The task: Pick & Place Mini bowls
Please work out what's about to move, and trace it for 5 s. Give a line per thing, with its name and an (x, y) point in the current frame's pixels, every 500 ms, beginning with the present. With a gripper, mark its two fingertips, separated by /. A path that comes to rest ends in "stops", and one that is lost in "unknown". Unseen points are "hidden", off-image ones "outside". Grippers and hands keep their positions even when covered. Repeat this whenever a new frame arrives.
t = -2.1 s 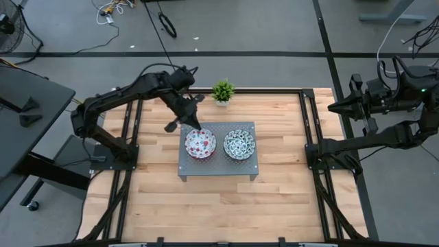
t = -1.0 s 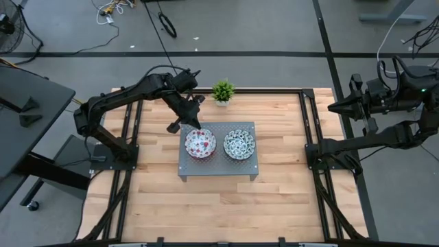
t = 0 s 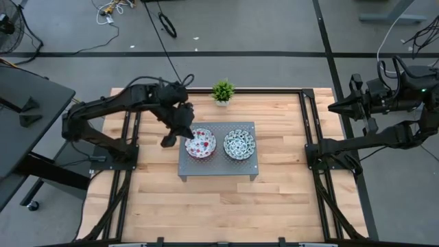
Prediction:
robot's left gripper: (193, 138)/(193, 138) (193, 141)/(193, 141) (189, 147)/(189, 147) (187, 142)/(187, 142) (189, 145)/(189, 145) (188, 146)/(188, 146) (188, 143)/(188, 143) (181, 137)/(181, 137) (184, 135)/(184, 135) (196, 137)/(196, 137) (190, 141)/(190, 141)

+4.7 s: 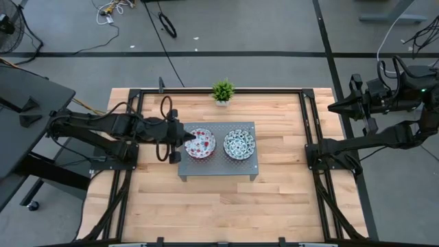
robot's left gripper: (196, 137)/(196, 137) (187, 142)/(187, 142) (198, 136)/(198, 136) (209, 135)/(209, 135) (215, 131)/(215, 131) (216, 130)/(216, 130) (219, 133)/(219, 133) (218, 136)/(218, 136) (219, 135)/(219, 135) (210, 139)/(210, 139) (202, 152)/(202, 152)

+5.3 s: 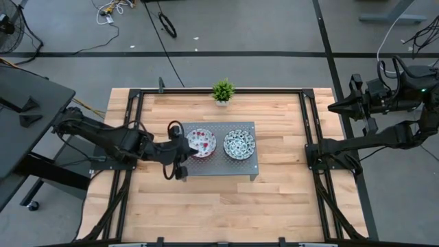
robot's left gripper: (198, 153)/(198, 153) (196, 153)/(196, 153) (195, 150)/(195, 150) (188, 142)/(188, 142) (187, 140)/(187, 140) (177, 135)/(177, 135) (169, 128)/(169, 128) (164, 126)/(164, 126) (169, 135)/(169, 135) (174, 141)/(174, 141) (175, 147)/(175, 147)

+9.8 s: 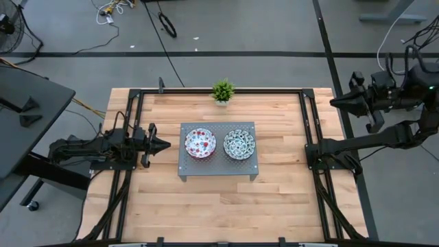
robot's right gripper: (329, 105)/(329, 104) (335, 84)/(334, 82) (303, 94)/(303, 92) (291, 118)/(291, 116) (285, 132)/(284, 130) (279, 139)/(279, 138) (282, 136)/(282, 135) (280, 140)/(280, 139) (276, 144)/(276, 142) (274, 141)/(274, 139) (274, 141)/(274, 139)

